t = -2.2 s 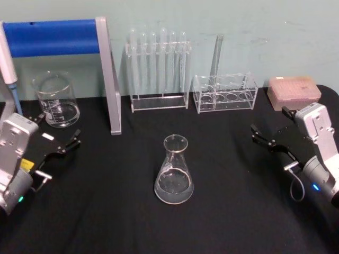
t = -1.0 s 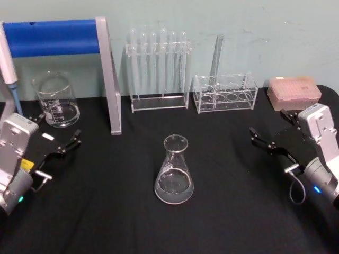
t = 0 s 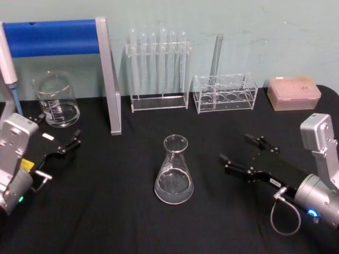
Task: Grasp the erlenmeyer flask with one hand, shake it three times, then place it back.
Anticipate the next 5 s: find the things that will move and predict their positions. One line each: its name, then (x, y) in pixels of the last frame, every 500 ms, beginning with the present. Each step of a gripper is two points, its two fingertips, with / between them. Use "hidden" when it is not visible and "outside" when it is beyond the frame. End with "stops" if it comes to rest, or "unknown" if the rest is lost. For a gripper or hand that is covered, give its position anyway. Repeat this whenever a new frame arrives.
glass erlenmeyer flask: (174, 173) (174, 173) (174, 173) (174, 173) (174, 173) (174, 173) (174, 173) (174, 172) (177, 168) (184, 154) (189, 140)
robot's right gripper: (221, 157)/(246, 137) (198, 171)/(220, 146) (178, 173)/(199, 146) (168, 166)/(189, 142) (163, 161)/(185, 138) (161, 158)/(184, 136) (161, 158)/(184, 136) (164, 154)/(180, 139) (168, 151)/(178, 141) (175, 134)/(186, 124) (182, 118)/(194, 109)

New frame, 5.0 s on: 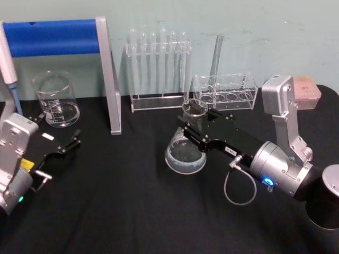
glass erlenmeyer flask: (189, 140) (183, 144) (173, 152) (148, 177) (148, 180) (184, 145) (216, 125) (211, 124) (178, 149) (153, 176) (151, 179)
robot's right gripper: (182, 118)/(194, 109) (182, 117)/(194, 108) (164, 130)/(176, 120) (131, 161)/(142, 147) (133, 159)/(145, 146) (177, 121)/(189, 113) (214, 99)/(227, 94) (210, 99)/(223, 94) (168, 126)/(180, 117) (138, 157)/(150, 144) (133, 165)/(144, 151)

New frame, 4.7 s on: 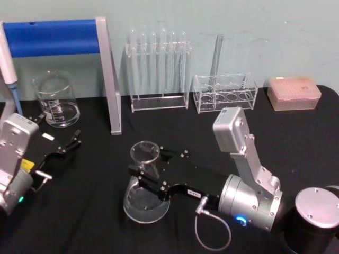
glass erlenmeyer flask: (146, 186) (154, 174) (197, 140) (212, 127) (209, 129) (180, 148) (162, 167) (171, 157) (197, 135) (217, 123) (220, 121)
robot's right gripper: (133, 166)/(144, 152) (142, 153)/(153, 140) (190, 114)/(202, 106) (225, 96)/(238, 91) (209, 103)/(222, 97) (170, 127)/(182, 117) (148, 149)/(160, 137) (158, 138)/(170, 127) (188, 113)/(200, 105) (218, 96)/(231, 90) (218, 96)/(232, 90)

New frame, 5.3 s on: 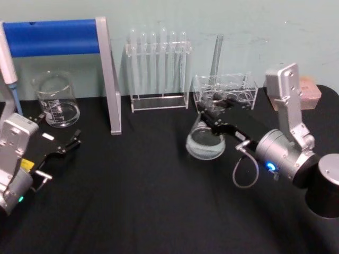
glass erlenmeyer flask: (208, 127) (189, 140) (187, 146) (184, 153) (182, 162) (180, 168) (180, 170) stops
robot's right gripper: (201, 105)/(214, 98) (181, 118)/(193, 109) (178, 124)/(190, 116) (176, 132)/(187, 124) (173, 142)/(185, 133) (172, 148)/(183, 139) (171, 150)/(183, 141) (171, 150)/(183, 141) (166, 154)/(188, 137) (166, 156)/(191, 136) (184, 169)/(207, 147)

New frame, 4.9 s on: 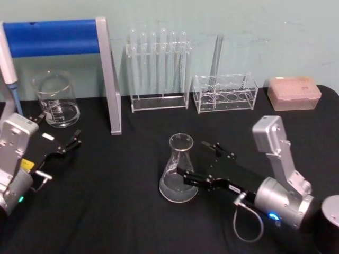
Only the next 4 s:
robot's right gripper: (181, 167)/(204, 145) (212, 160)/(237, 139) (232, 127)/(263, 112) stops

